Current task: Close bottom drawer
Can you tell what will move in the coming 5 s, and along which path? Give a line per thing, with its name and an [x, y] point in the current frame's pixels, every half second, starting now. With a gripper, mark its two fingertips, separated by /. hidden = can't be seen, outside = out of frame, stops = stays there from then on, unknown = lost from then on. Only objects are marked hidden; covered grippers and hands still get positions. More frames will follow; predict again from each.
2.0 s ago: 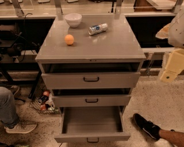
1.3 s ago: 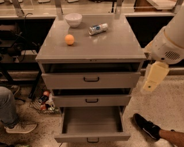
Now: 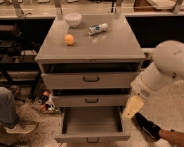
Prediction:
robot gripper with yellow fingers: [126, 119]/[123, 116] [118, 134]/[115, 131] [113, 141]/[111, 138] [110, 145]/[108, 142] [111, 146]/[109, 146] [114, 146]/[112, 146] [117, 146]/[114, 143] [117, 146]/[114, 143] [118, 146]/[115, 143] [118, 146]/[116, 143] [117, 144]/[115, 140]

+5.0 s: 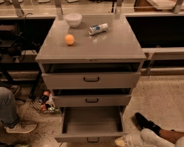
gray drawer with black handle: [92, 124] [92, 121] [92, 119] [92, 117] [92, 116] [92, 115] [92, 113] [92, 111] [92, 110] stops
robot gripper with yellow fingers: [117, 144]/[115, 140] [114, 139]/[113, 135] [114, 137]/[112, 134] [111, 134]/[109, 130] [109, 132]/[108, 128] [107, 127]/[106, 124] [105, 124]/[104, 121] [104, 120]/[103, 117] [102, 117]/[101, 114] stops

